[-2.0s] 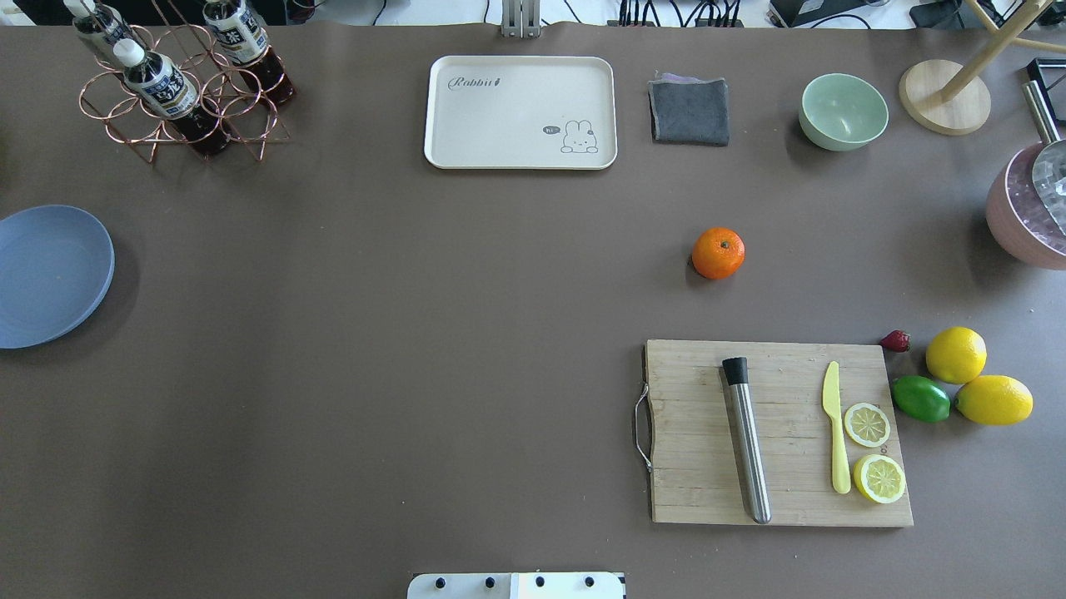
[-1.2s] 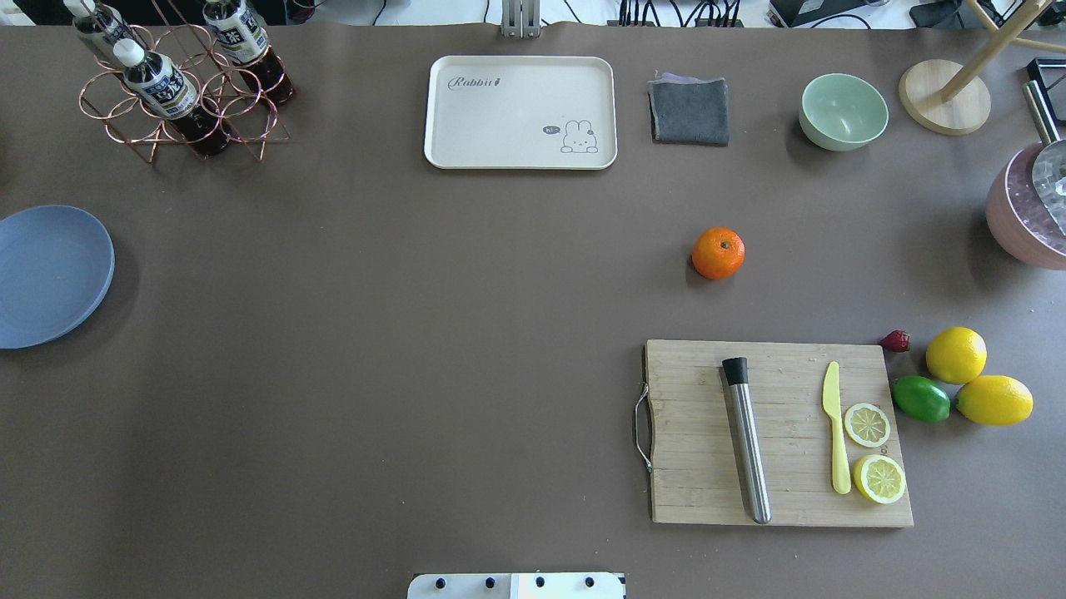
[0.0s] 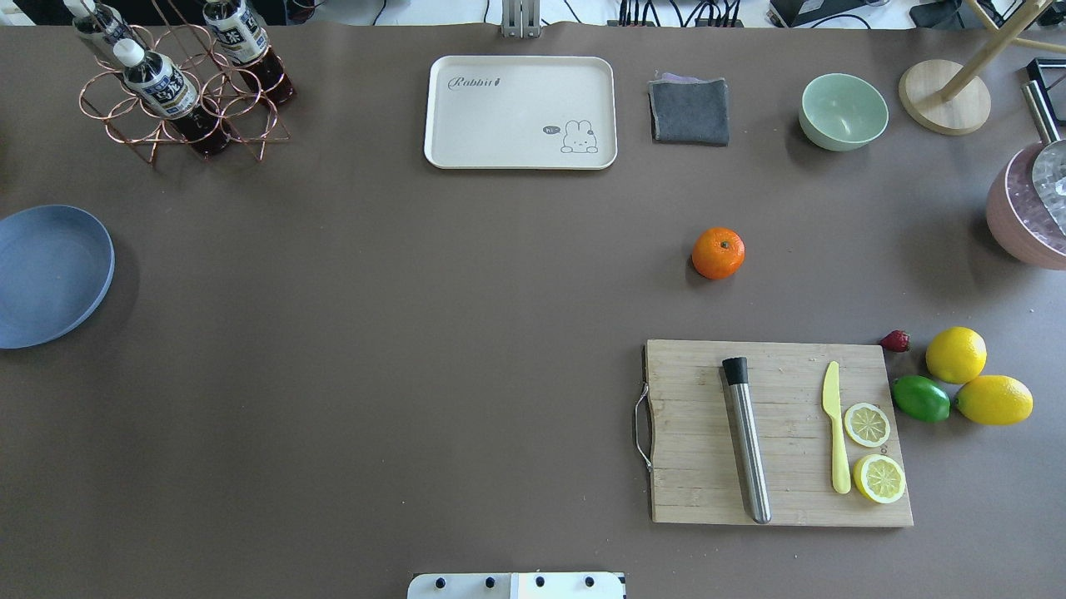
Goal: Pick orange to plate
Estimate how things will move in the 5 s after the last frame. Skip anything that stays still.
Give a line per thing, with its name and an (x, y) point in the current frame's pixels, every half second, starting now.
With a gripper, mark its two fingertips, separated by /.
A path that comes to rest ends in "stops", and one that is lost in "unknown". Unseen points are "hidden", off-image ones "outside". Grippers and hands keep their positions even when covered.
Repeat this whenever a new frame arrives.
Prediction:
blue plate: (32, 276) (32, 276) (34, 277) (33, 294) (53, 289) (106, 263) (227, 268) (366, 294) (484, 325) (536, 340) (539, 342)
robot's left gripper: outside outside outside outside outside (24, 238)/(26, 238) (145, 253)/(147, 253) (338, 303)/(341, 302) (441, 334)/(444, 333) (463, 345)/(465, 345) (429, 311)/(462, 306)
robot's right gripper: outside outside outside outside outside outside (1006, 141)/outside (920, 152)/(992, 166) (879, 156)/(949, 172) (852, 165)/(919, 183) (835, 174)/(902, 192)

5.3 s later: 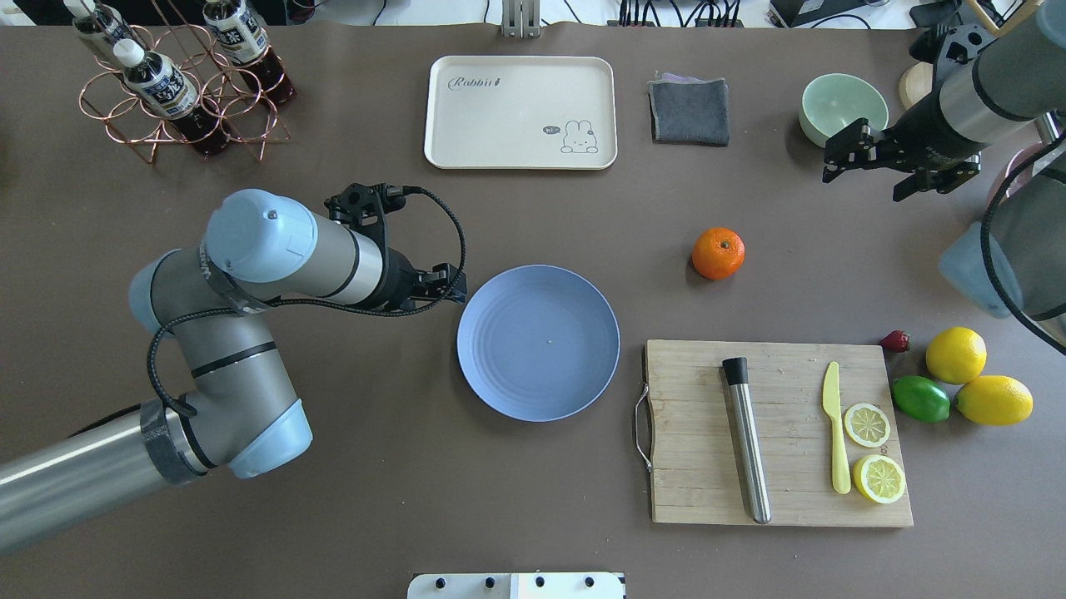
orange: (718, 253) (718, 253) (718, 253) (718, 253) (718, 253) (677, 237) (605, 265) (554, 319) (536, 332) stops
robot's left gripper: (391, 282)/(447, 271) (341, 244)/(397, 241) (314, 227)/(370, 227) (308, 224)/(365, 224) (307, 223)/(363, 223) (286, 201)/(341, 215) (211, 178)/(266, 198) (167, 184)/(224, 202) (157, 184)/(214, 202) stops
robot's right gripper: (807, 187)/(874, 203) (734, 218)/(799, 226) (704, 230)/(765, 236) (697, 247)/(755, 253) (692, 248)/(746, 255) (660, 228)/(707, 236) (581, 255)/(632, 266) (532, 310)/(582, 317) (512, 323)/(561, 329) (512, 330)/(564, 336) (513, 285)/(577, 296)

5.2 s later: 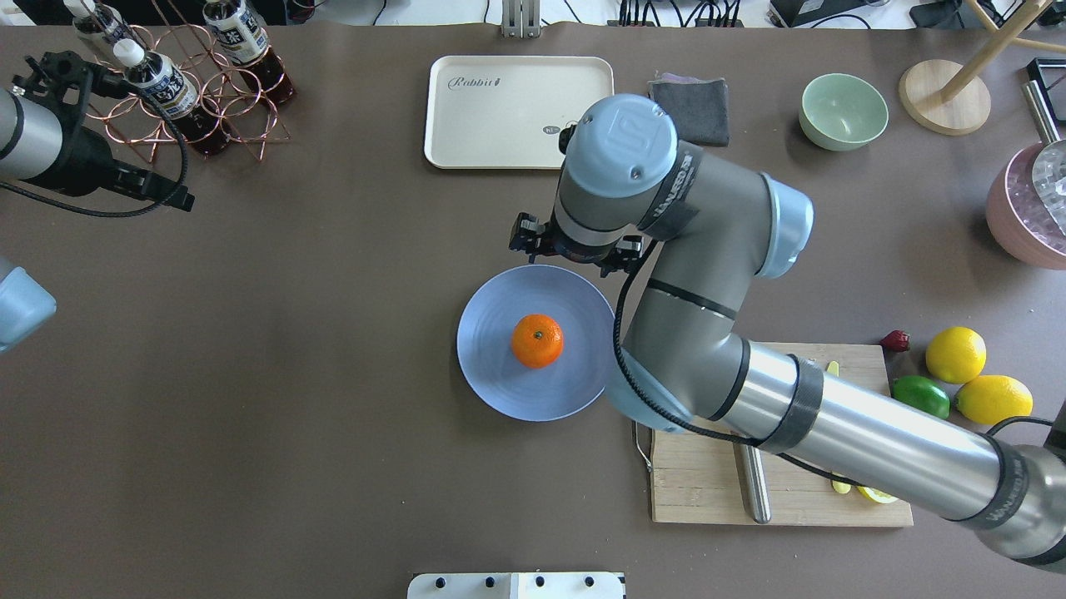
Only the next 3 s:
robot's left gripper: (132, 187)/(190, 205) outside/(55, 208) outside outside outside outside outside
robot's right gripper: (535, 255)/(600, 269) (694, 188)/(764, 194) (966, 180)/(1037, 170) outside outside outside outside

